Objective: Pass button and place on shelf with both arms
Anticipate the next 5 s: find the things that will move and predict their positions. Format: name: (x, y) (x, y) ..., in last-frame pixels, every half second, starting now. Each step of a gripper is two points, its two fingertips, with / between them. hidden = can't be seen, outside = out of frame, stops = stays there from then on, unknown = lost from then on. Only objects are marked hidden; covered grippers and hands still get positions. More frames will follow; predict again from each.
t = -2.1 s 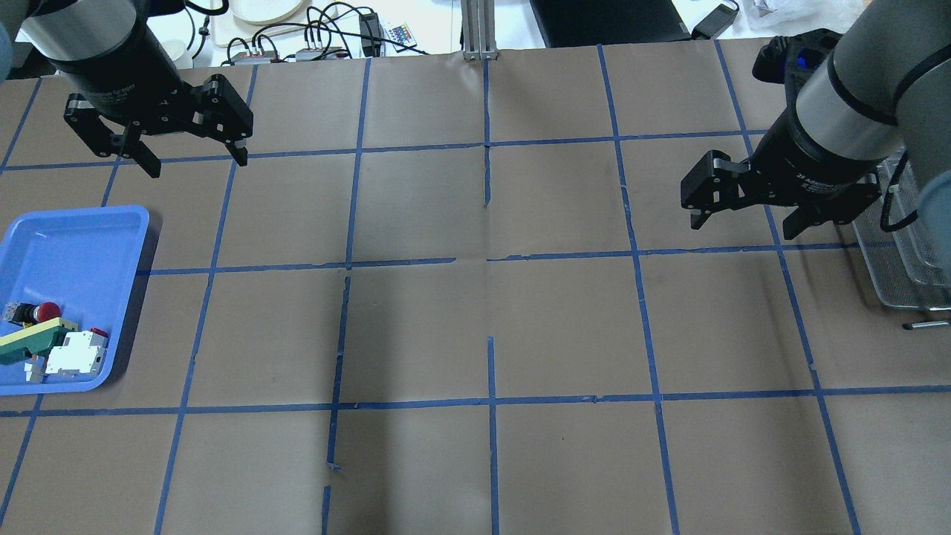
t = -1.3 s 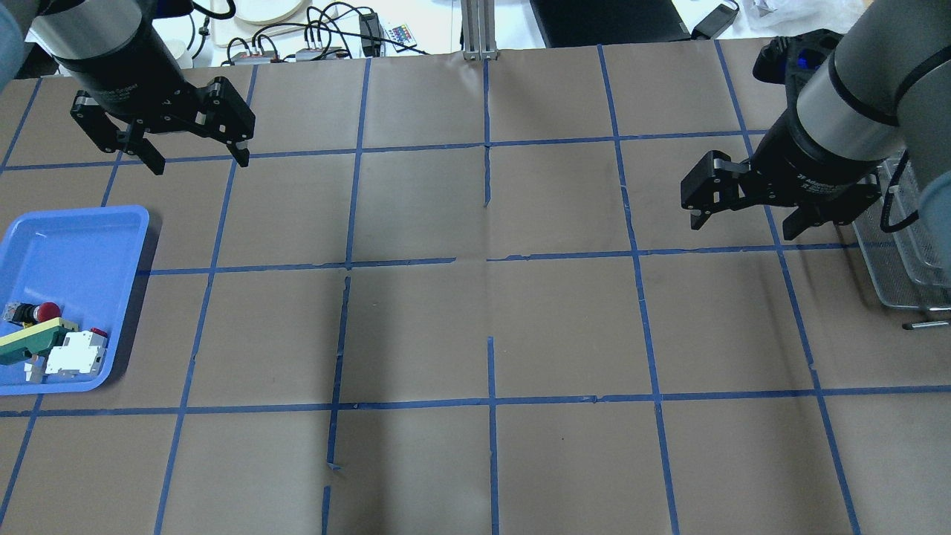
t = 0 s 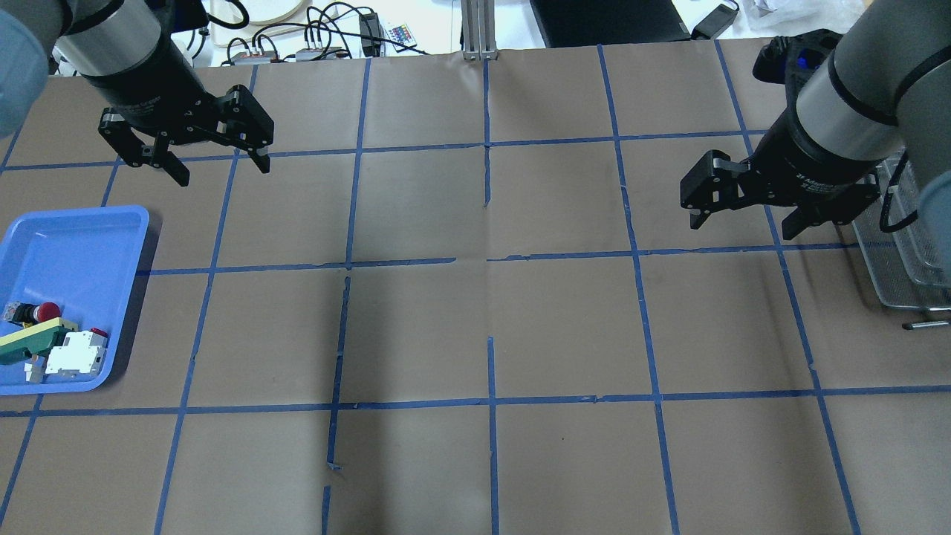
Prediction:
robot's left gripper: (190, 178)/(263, 166) (151, 196)/(226, 192) (66, 197)/(134, 205) outside/(43, 235) outside outside outside (0, 273)/(1, 315) (5, 280)/(6, 321) (10, 284)/(11, 323) (15, 285)/(15, 323)

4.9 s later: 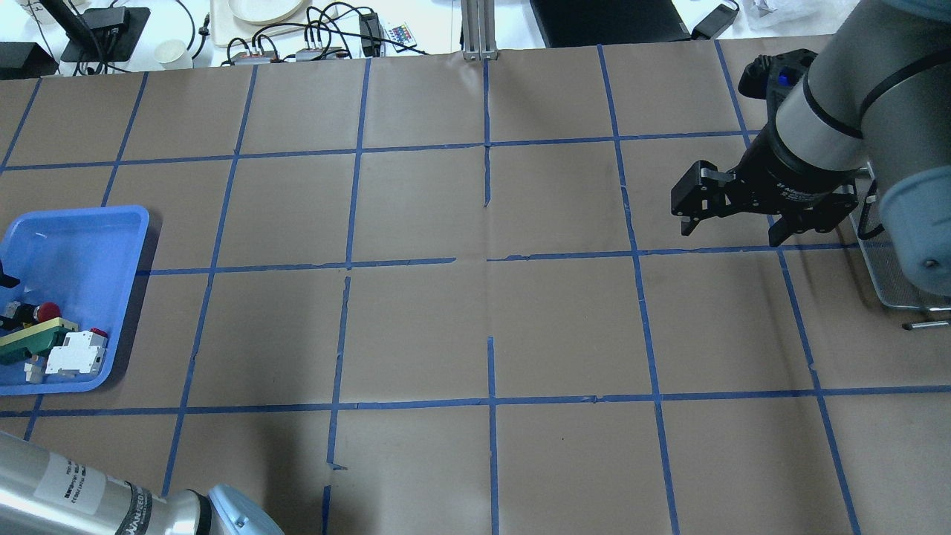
red push button: (33, 314) (34, 310) (34, 306) (33, 301) (20, 283) (40, 246) (108, 200) (213, 173) (293, 168) (355, 159) (402, 146)
robot's left gripper: (13, 285)/(14, 324) (17, 286)/(16, 322) (20, 290)/(18, 317) (18, 292)/(17, 311) (3, 278)/(2, 297) (12, 240)/(8, 261) (85, 195)/(82, 217) (192, 162)/(190, 185) (271, 164)/(272, 187) (325, 157)/(329, 180) (371, 145)/(380, 168)
robot's right gripper: (689, 229)/(770, 239) (686, 228)/(766, 240) (665, 223)/(740, 246) (631, 211)/(697, 255) (630, 200)/(682, 262) (628, 199)/(678, 264) (626, 193)/(672, 262) (607, 162)/(635, 241) (602, 125)/(613, 204) (586, 111)/(587, 190) (583, 98)/(578, 170)

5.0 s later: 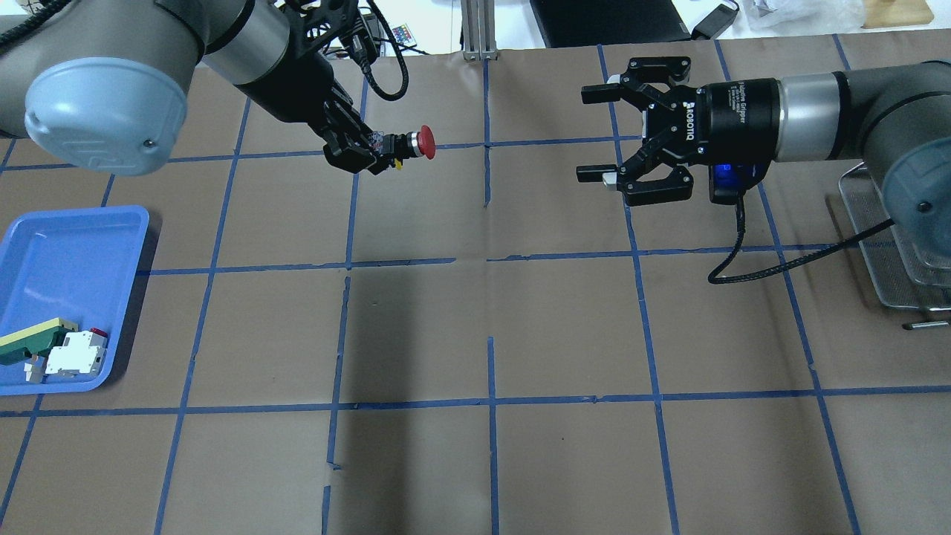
red push button: (404, 146) (452, 136) (483, 141) (487, 144) (490, 145) stops
robot's left gripper: (373, 145)/(382, 167) (423, 134)/(433, 159) (448, 139)/(458, 164) (452, 141)/(463, 167) (455, 143)/(465, 168) stops
robot's right gripper: (582, 99)/(577, 171) (563, 111)/(560, 183) (548, 115)/(547, 184) (548, 107)/(546, 174) (532, 107)/(529, 173) (526, 120)/(524, 184) (518, 118)/(517, 183) (508, 123)/(508, 187) (505, 128)/(504, 183) (500, 140)/(500, 173) (502, 140)/(502, 169)

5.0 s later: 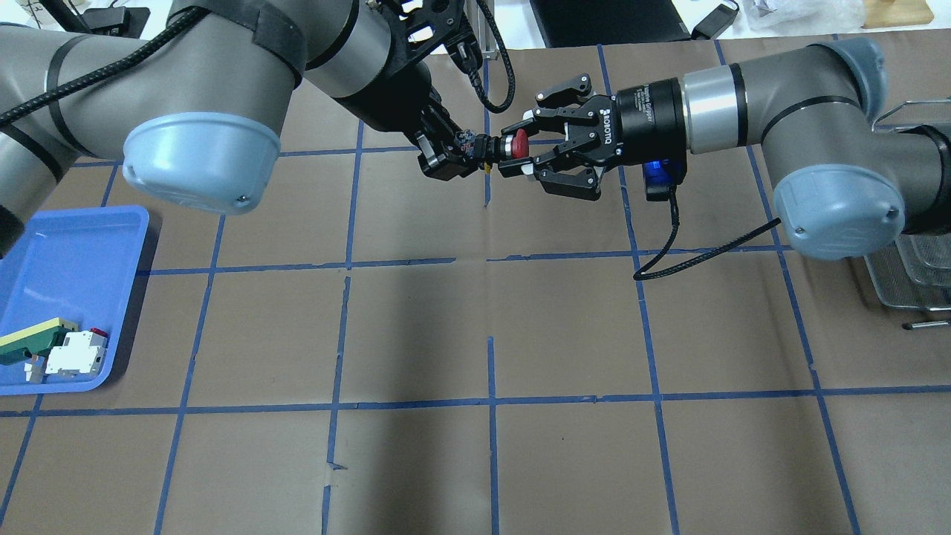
red push button: (496, 149) (500, 151) (504, 153) (550, 129) (608, 150) (689, 186) (828, 181) (926, 151) (947, 137) hidden hidden
robot's left gripper: (459, 142)/(470, 169) (456, 141)/(470, 176) (427, 127)/(452, 186) (324, 109)/(356, 159) (235, 131)/(281, 169) (203, 163)/(269, 176) (192, 196)/(266, 191) stops
robot's right gripper: (502, 140)/(502, 169) (504, 138)/(503, 168) (509, 140)/(508, 167) (560, 116)/(558, 142) (611, 140)/(615, 167) (683, 175)/(700, 198) (821, 177)/(851, 191) (920, 142)/outside outside outside outside

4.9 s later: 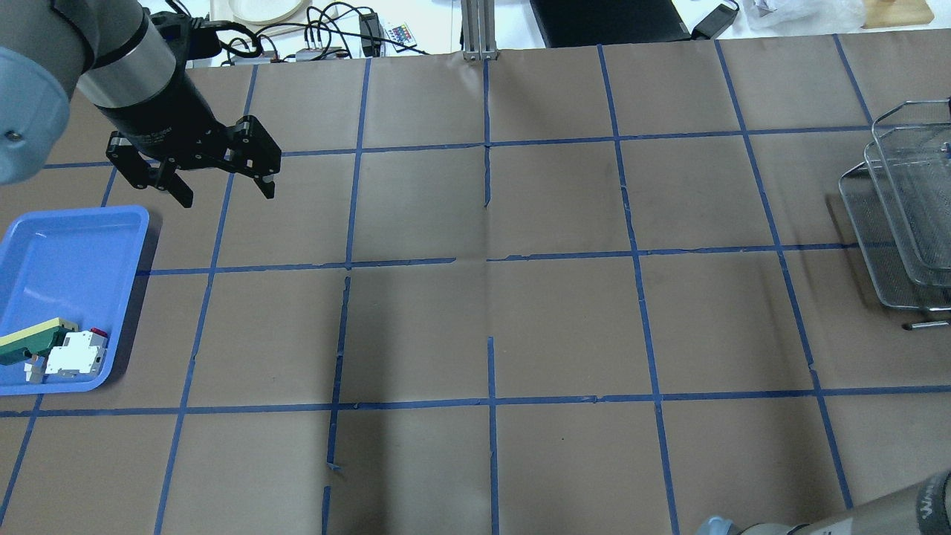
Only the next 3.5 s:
red push button: hidden (947, 159) (947, 171) (948, 179) (948, 181) (948, 181) (948, 181) hidden
robot's right gripper: outside outside outside outside outside (832, 159)/(926, 163) (727, 223)/(816, 222) (692, 237)/(776, 239)

